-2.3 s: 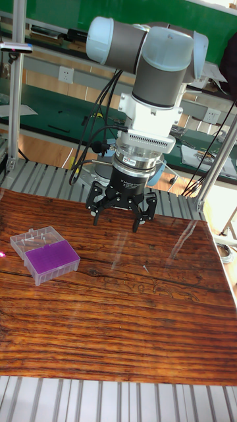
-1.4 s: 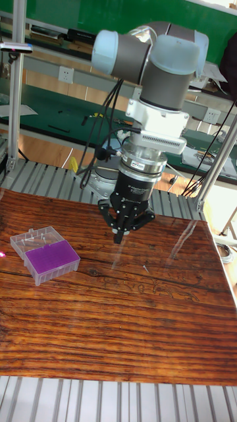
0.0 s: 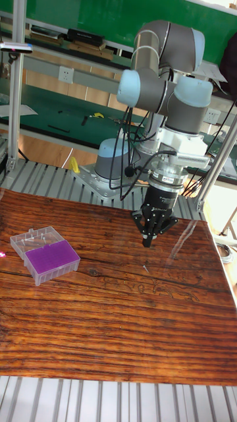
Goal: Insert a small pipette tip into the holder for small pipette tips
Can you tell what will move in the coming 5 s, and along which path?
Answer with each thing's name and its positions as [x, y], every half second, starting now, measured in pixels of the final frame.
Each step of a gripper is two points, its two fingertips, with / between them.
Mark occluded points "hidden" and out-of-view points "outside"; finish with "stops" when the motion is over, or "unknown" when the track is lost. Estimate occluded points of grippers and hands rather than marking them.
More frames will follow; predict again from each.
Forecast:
black two-finger gripper: [146, 246]/[149, 247] [148, 248]/[151, 248] [150, 250]/[153, 250] [153, 248]/[156, 248] [156, 246]/[158, 245] [156, 244]/[158, 243] [154, 242]/[156, 241] [154, 242]/[157, 241] [157, 244]/[160, 243] [157, 245]/[159, 244] [152, 245]/[154, 244]

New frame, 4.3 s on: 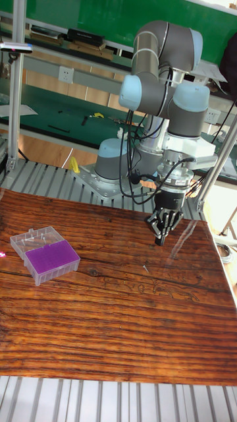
black two-finger gripper: [159, 245]/[161, 244] [154, 245]/[156, 244] [149, 245]/[151, 244] [146, 251]/[150, 250] [142, 260]/[149, 257] [141, 264]/[149, 261] [143, 264]/[151, 261] [145, 263]/[152, 260] [146, 262]/[153, 259] [145, 260]/[153, 257] [146, 258]/[154, 255]

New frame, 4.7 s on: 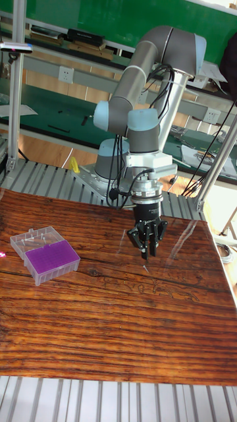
black two-finger gripper: [145, 259]/[153, 256] [147, 258]/[155, 254] [149, 257]/[156, 253] [147, 261]/[155, 257] [145, 265]/[153, 261] [143, 267]/[151, 263] [141, 268]/[149, 264] stops

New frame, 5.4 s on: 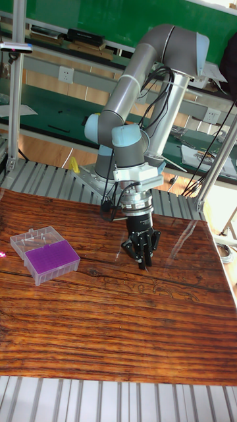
small clear pipette tip: [146, 268] [147, 269] [147, 269] [147, 268] [147, 268] [179, 280] [211, 292] [223, 297] stops
black two-finger gripper: [142, 269]/[149, 266] [145, 269]/[151, 265] [146, 268]/[151, 265] [145, 268]/[149, 266] [145, 268]/[148, 267] [144, 265]/[147, 264] [143, 262]/[146, 261] [139, 256]/[142, 256] [133, 250]/[136, 249] [127, 243]/[129, 243] [119, 237]/[122, 237]

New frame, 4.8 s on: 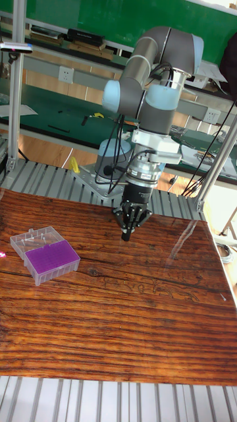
black two-finger gripper: [124, 240]/[127, 240] [111, 232]/[114, 232] [102, 225]/[104, 225] [107, 228]/[109, 229] [115, 236]/[118, 236] [135, 243]/[137, 243] [154, 250]/[157, 250] [163, 254]/[166, 254] [165, 255]/[167, 255] [166, 255]/[169, 255] [176, 262]/[179, 262]

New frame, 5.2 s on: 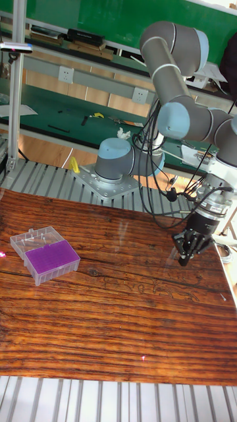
black two-finger gripper: [181, 265]/[184, 265] [183, 265]/[185, 265] [191, 268]/[193, 268] [208, 277]/[211, 277] [225, 285]/[228, 285] [230, 290]/[235, 290] [228, 295]/[234, 295] [226, 300]/[234, 299] [225, 301]/[233, 300] [225, 302]/[231, 302] [224, 302]/[230, 302]

